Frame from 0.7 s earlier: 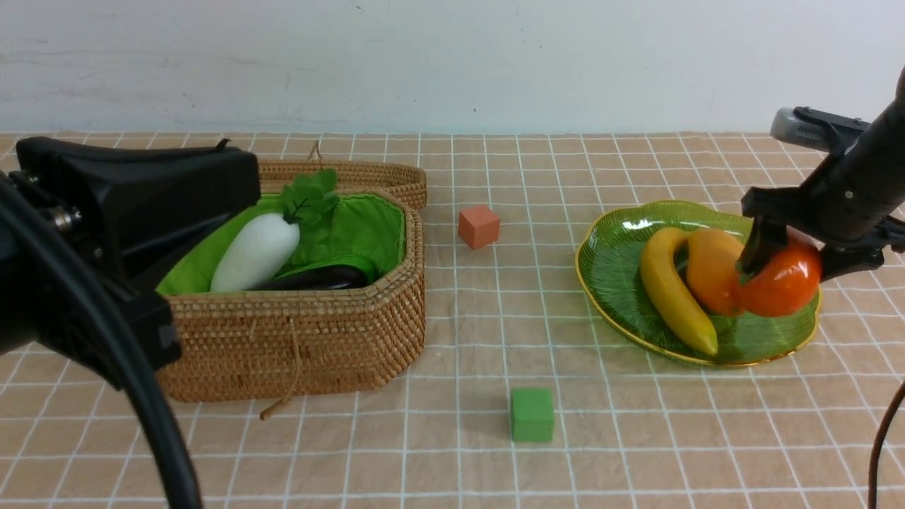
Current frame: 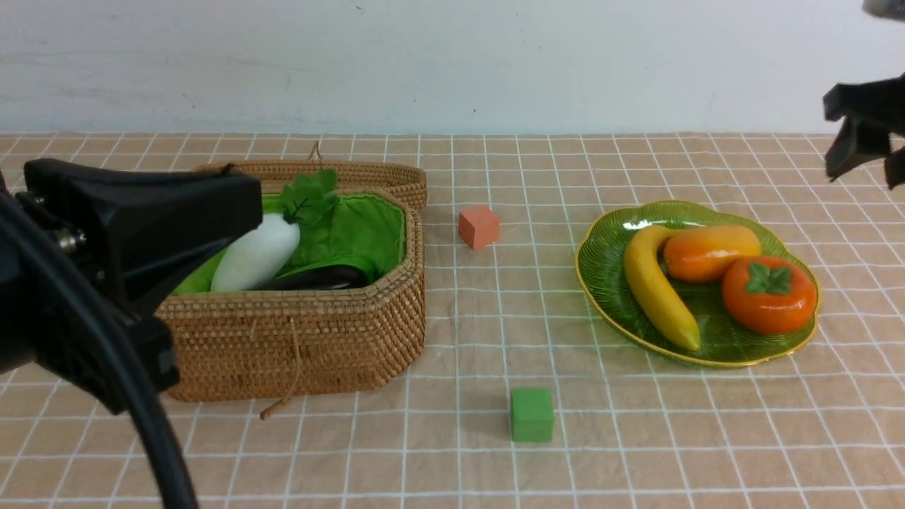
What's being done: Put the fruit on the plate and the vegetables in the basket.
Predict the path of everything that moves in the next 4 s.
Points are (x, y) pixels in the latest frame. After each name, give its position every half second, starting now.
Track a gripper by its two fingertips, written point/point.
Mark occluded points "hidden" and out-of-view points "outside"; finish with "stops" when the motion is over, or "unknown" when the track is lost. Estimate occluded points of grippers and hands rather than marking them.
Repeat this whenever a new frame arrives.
robot's left gripper: (251, 203)/(252, 203) (129, 379)/(129, 379) (163, 449)/(163, 449) (164, 452)/(166, 454) (164, 453)/(167, 456) (162, 453)/(166, 457) (159, 446)/(164, 451) outside outside
robot's right gripper: (829, 165)/(884, 172) outside outside outside outside outside stops

